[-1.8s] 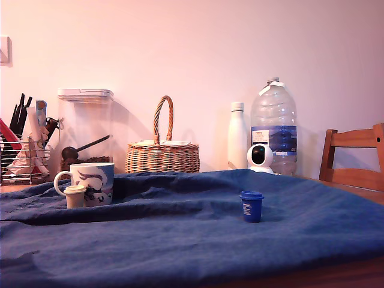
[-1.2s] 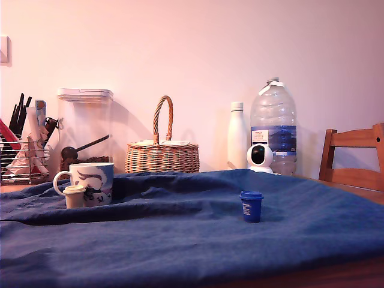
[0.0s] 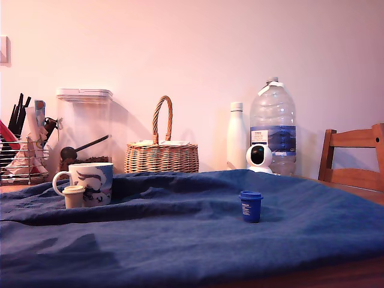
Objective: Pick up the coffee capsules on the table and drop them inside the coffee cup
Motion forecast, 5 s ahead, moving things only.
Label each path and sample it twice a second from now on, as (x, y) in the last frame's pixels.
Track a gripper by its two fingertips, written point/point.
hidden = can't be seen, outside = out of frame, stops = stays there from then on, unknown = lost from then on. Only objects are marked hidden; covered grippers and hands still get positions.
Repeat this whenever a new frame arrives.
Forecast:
cream coffee capsule: (74, 197) (74, 197) (74, 197) (74, 197) (74, 197) (74, 197) (74, 197) (74, 197) (74, 197) (78, 197) (92, 198)
gripper: outside outside/(7, 129) outside/(23, 142) outside/(31, 167) (17, 181)/(48, 176) (43, 189)/(71, 185) (54, 199)/(81, 195) (63, 202)/(88, 199) (68, 203)/(92, 200) (74, 203)/(86, 202) (87, 202)/(97, 200)

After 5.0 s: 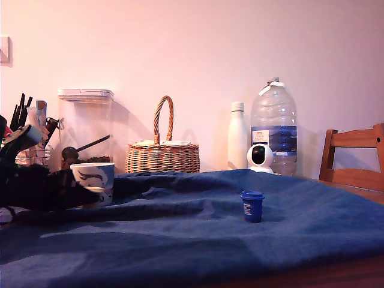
cream coffee capsule: (92, 198) (118, 199) (118, 199) (118, 199) (118, 199) (118, 199) (118, 199) (118, 199) (120, 200) (125, 198) (122, 168)
gripper: (87, 202)/(97, 200) (105, 168)/(112, 165) (101, 173)/(109, 169) (113, 185)/(127, 188) (116, 181)/(129, 184) (115, 187)/(127, 188) (109, 211)/(119, 213) (113, 206)/(123, 210) (116, 206)/(121, 208) (119, 205)/(123, 206) (122, 174)/(126, 174)

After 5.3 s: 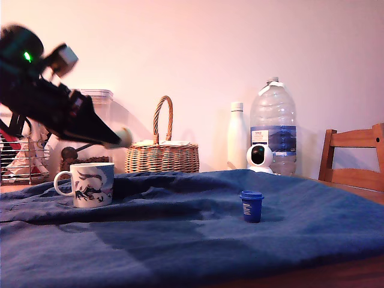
cream coffee capsule: (118, 139) (95, 136) (73, 133) (74, 128) (79, 118) (87, 130) (90, 156) (90, 156) hidden hidden hidden
gripper: (114, 146)/(118, 144) (80, 146)/(88, 145) (66, 138)/(76, 137) (67, 135)/(76, 134) (69, 127)/(79, 125) (83, 134)/(92, 132) (84, 158)/(93, 156) (83, 161)/(93, 159) (74, 165)/(99, 160) (85, 140)/(94, 138) (96, 81)/(96, 81)

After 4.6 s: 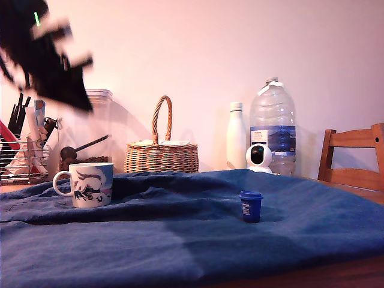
gripper: (88, 122)/(93, 121) (100, 74)/(101, 74) (107, 87)/(107, 87) (129, 77)/(129, 77) (154, 94)/(155, 94) (153, 112)/(153, 112) (144, 125)/(158, 118) (138, 131)/(167, 119) (151, 160)/(181, 155) (161, 177)/(191, 176) (199, 187)/(231, 189)

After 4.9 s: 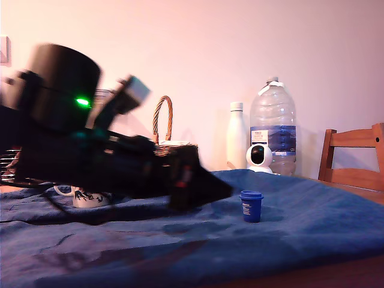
blue coffee capsule: (251, 206) (251, 206) (251, 206) (251, 206) (251, 206) (252, 206) (256, 207) (260, 205) (244, 183) (211, 148) (179, 114)
gripper: (193, 188)/(225, 189) (214, 181)/(246, 182) (230, 189)/(262, 189) (241, 200)/(273, 200) (248, 206)/(280, 204) (247, 214)/(279, 212) (254, 214)/(265, 213) (256, 214)/(267, 213) (265, 180)/(275, 177) (238, 115)/(247, 111) (179, 113)/(188, 111)

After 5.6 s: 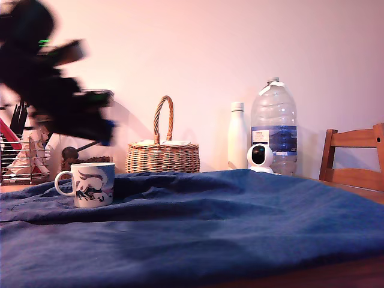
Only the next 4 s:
blue coffee capsule: (106, 133) (72, 132) (69, 131) (72, 124) (79, 124) (85, 142) (87, 151) (87, 152) hidden
gripper: (102, 139)/(112, 138) (64, 138)/(74, 137) (64, 138)/(74, 137) (67, 129)/(76, 128) (74, 127)/(84, 126) (81, 147)/(91, 145) (83, 158)/(92, 156) (81, 160)/(92, 158) (77, 163)/(94, 159)

